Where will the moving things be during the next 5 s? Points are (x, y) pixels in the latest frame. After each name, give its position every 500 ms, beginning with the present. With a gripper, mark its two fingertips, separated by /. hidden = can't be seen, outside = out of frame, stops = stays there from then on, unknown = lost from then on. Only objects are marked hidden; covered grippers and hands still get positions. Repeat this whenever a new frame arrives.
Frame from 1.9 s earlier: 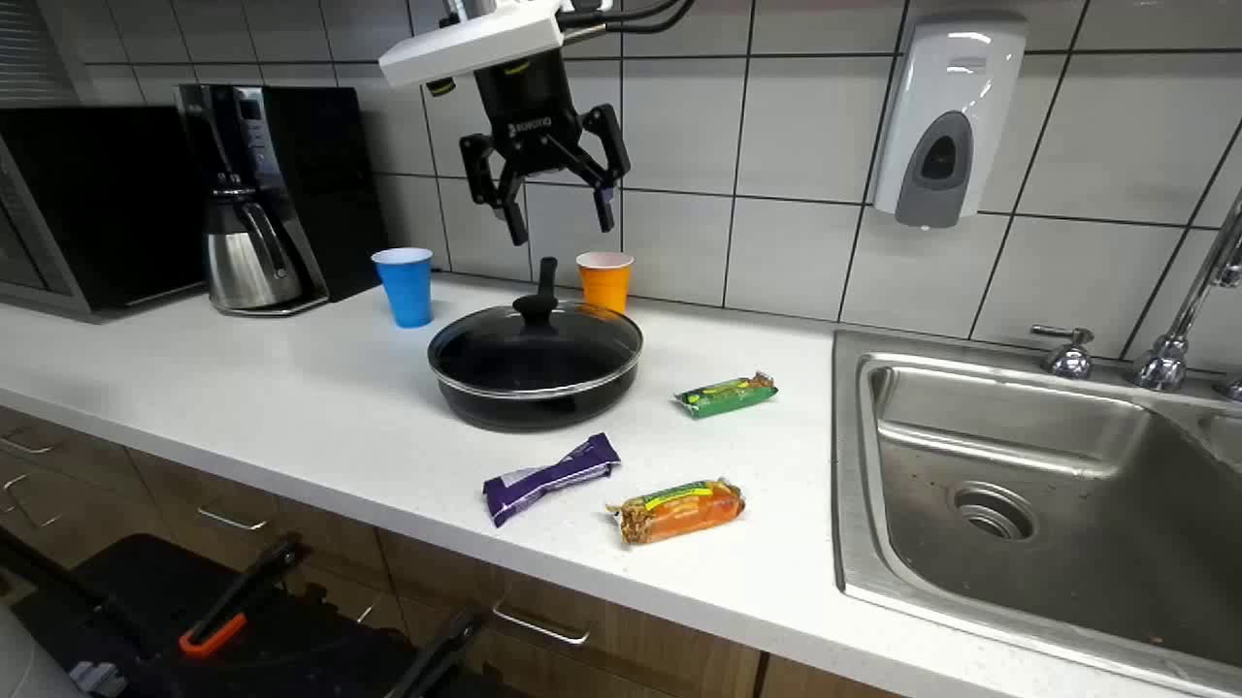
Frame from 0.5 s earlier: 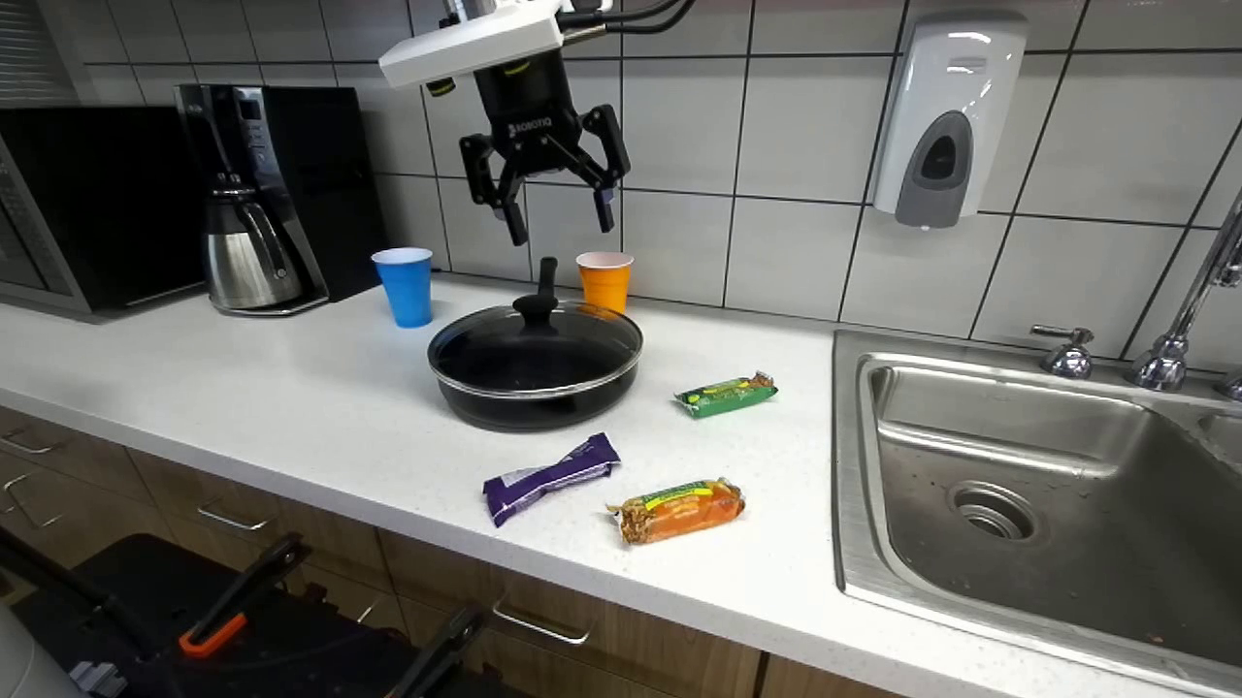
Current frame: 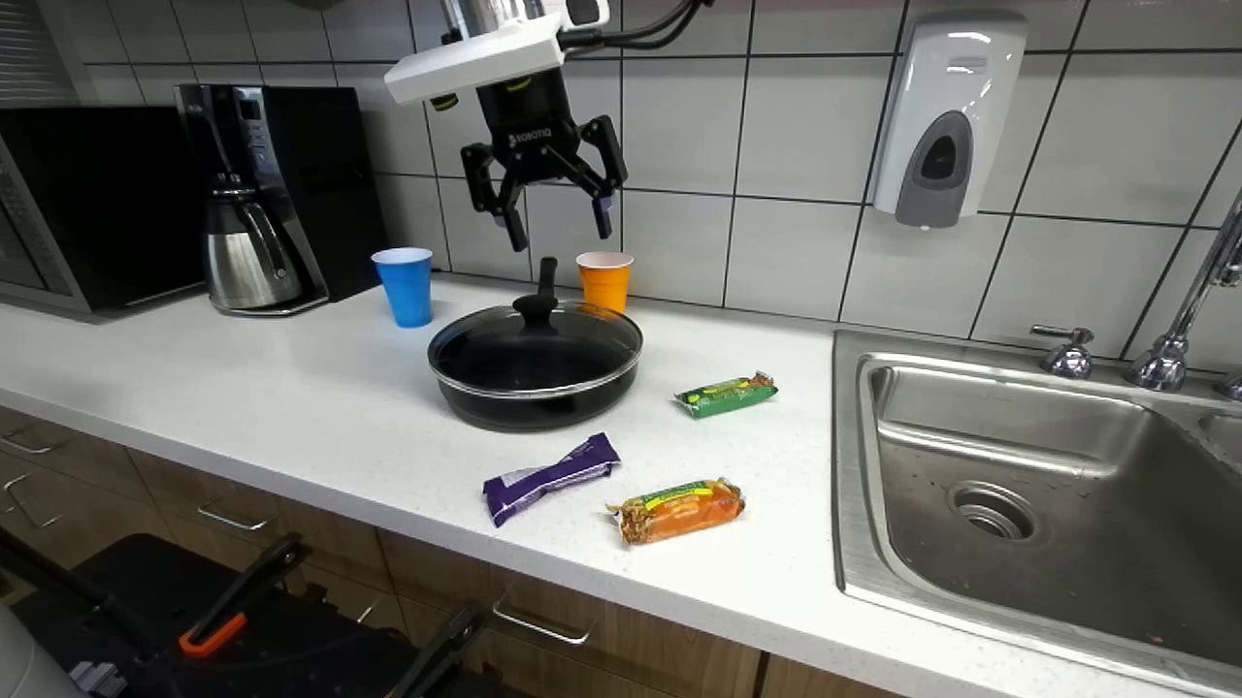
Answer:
gripper: (605, 235)/(525, 249) (582, 246)/(509, 259) (566, 240)/(498, 250) (555, 274)/(492, 273) (555, 275)/(492, 274) (556, 277)/(492, 276) (559, 283)/(496, 282) (564, 300)/(501, 298) (563, 312)/(504, 310) (557, 313)/(515, 312) (549, 309)/(506, 307)

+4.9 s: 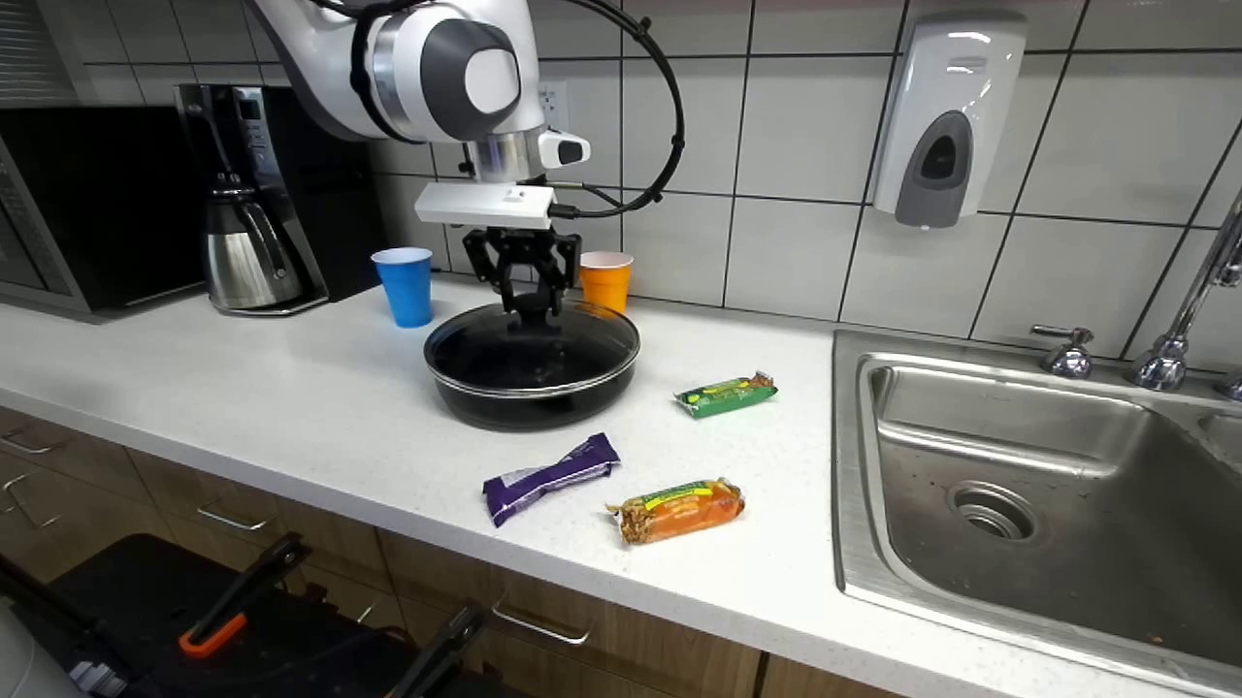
glass pan lid: (532, 341) (482, 328) (439, 304) (387, 302) (336, 302) (317, 321) (302, 340) (303, 356) (301, 366) stops
gripper: (555, 312)/(512, 311) (507, 292)/(462, 292) (467, 269)/(421, 270) (414, 261)/(367, 262) (368, 265)/(320, 267) (346, 285)/(297, 285) (337, 308)/(289, 308) (333, 324)/(285, 326) (328, 329)/(279, 331) (327, 291)/(254, 292) (363, 267)/(289, 264)

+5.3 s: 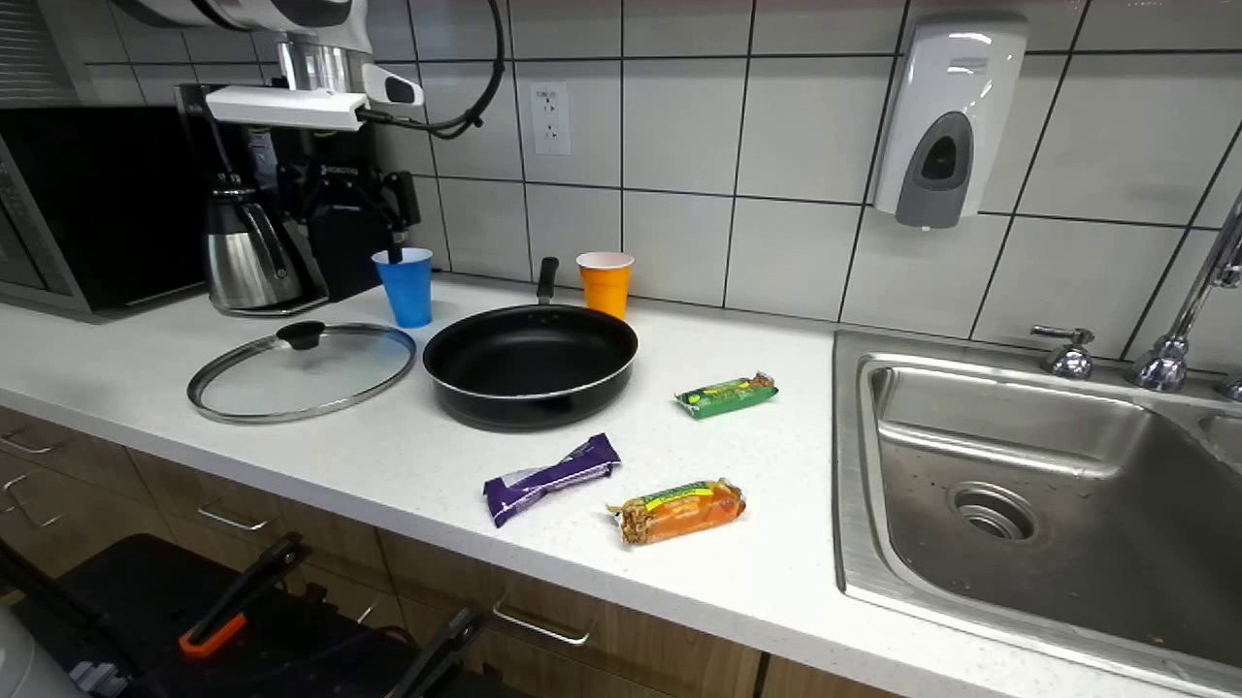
gripper: (396, 261)/(325, 257) (460, 283)/(396, 276) (497, 302)/(433, 295) (494, 303)/(431, 295) (498, 306)/(438, 297) (509, 341)/(458, 321) (539, 385)/(492, 354) (565, 411)/(519, 375) (574, 450)/(527, 411) (578, 473)/(531, 433) (575, 480)/(529, 440)

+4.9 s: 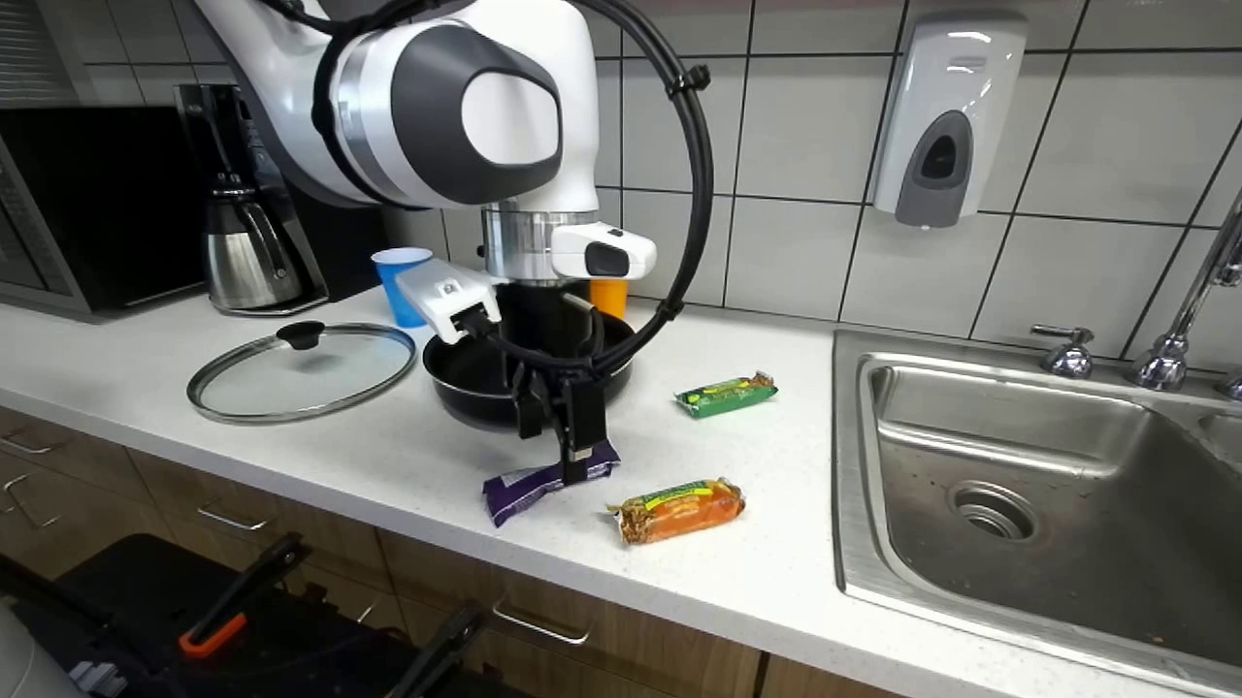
purple snack bar: (551, 479) (554, 482) (557, 485) (561, 490) (561, 489) (572, 458) (578, 393) (572, 350) (565, 354) (565, 378) (566, 375)
gripper: (576, 478)/(529, 438) (583, 496)/(537, 455) (589, 507)/(546, 468) (578, 501)/(562, 485) (575, 491)/(567, 485) (584, 461)/(577, 454) (596, 391)/(587, 386) (586, 341)/(577, 337) (573, 346)/(565, 342) (577, 362)/(554, 351) (603, 357)/(550, 337)

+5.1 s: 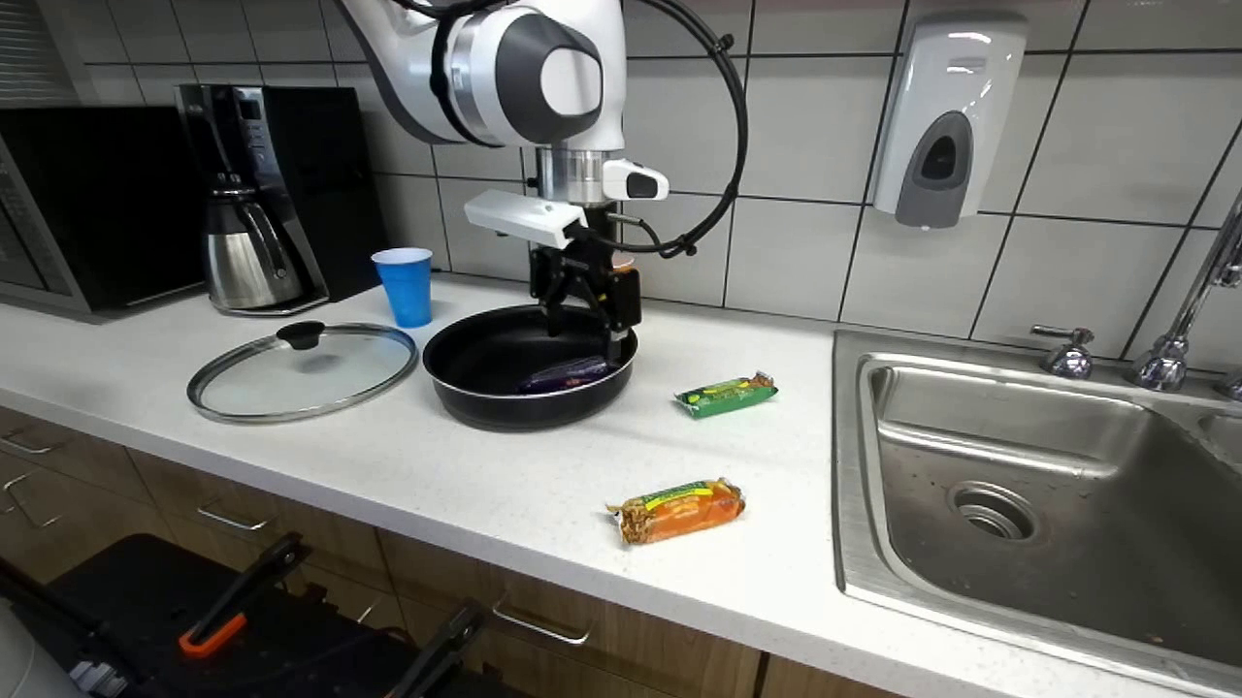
gripper: (612, 357)/(557, 338) (697, 379)/(633, 360) (702, 382)/(637, 363) (702, 382)/(637, 363) (702, 382)/(637, 363) (734, 369)/(668, 350) (772, 361)/(710, 336) (766, 381)/(714, 352) (752, 400)/(705, 369) (752, 413)/(706, 382) (754, 420)/(708, 389)

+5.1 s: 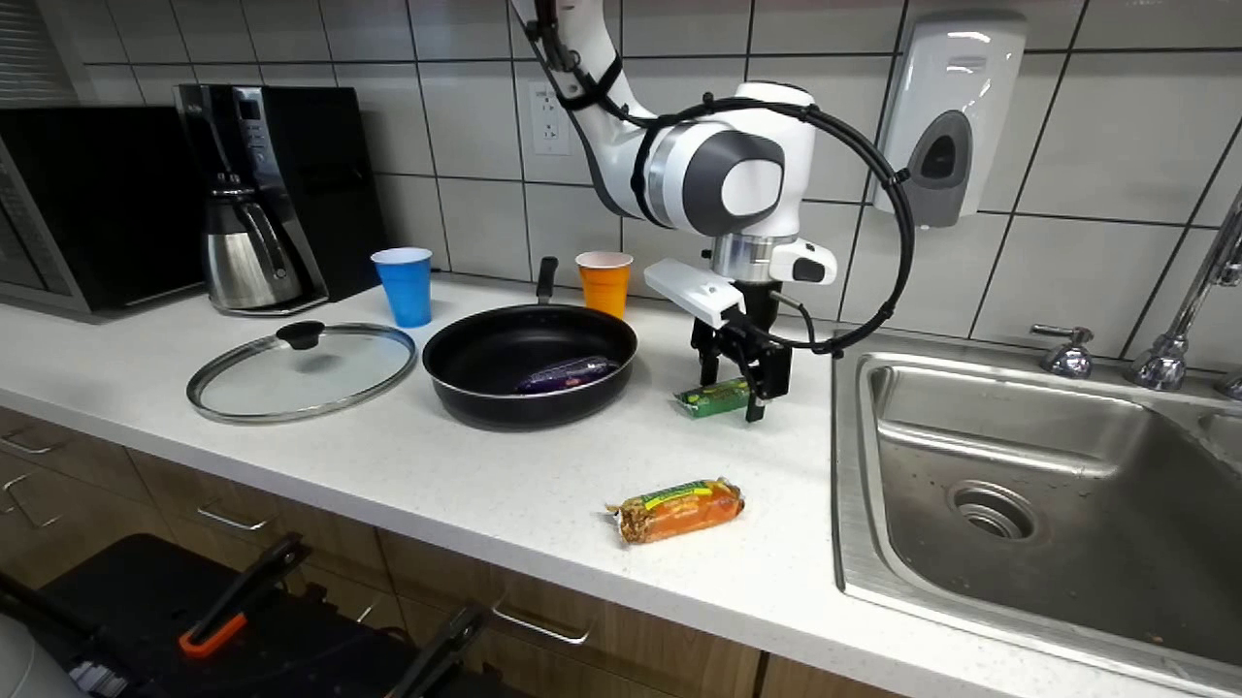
green granola bar: (726, 396) (728, 397) (732, 382) (713, 346) (651, 323) (596, 310) (563, 315) (553, 329) (555, 357) stops
gripper: (755, 421)/(708, 389) (752, 423)/(715, 398) (749, 398)/(730, 386) (734, 356)/(712, 345) (665, 325)/(642, 316) (609, 322)/(586, 313) (575, 327)/(554, 318) (572, 334)/(543, 320) (589, 331)/(540, 308) (644, 322)/(589, 307) (655, 324)/(599, 309)

